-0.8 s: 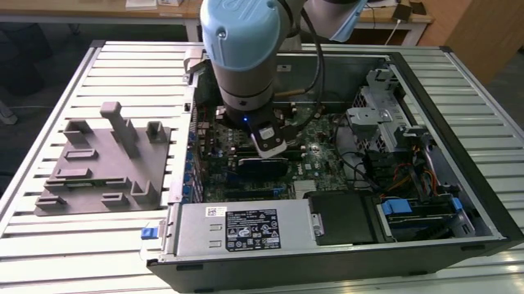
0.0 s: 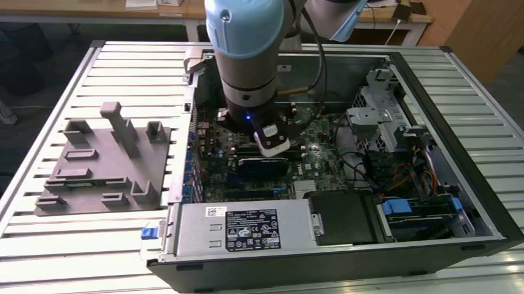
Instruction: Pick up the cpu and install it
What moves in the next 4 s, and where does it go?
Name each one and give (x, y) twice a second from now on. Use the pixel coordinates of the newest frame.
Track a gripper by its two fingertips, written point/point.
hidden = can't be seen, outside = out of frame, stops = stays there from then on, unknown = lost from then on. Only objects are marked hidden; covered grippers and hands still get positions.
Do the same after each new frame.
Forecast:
square silver CPU: hidden hidden (264, 139) (267, 135) (269, 132) (270, 130) (272, 128) stops
gripper: (255, 142)/(255, 142) (261, 142)/(261, 142) (266, 140)/(265, 140) (268, 138)/(268, 138) (269, 134)/(269, 134) (270, 132)/(270, 132) (272, 131)/(272, 131) stops

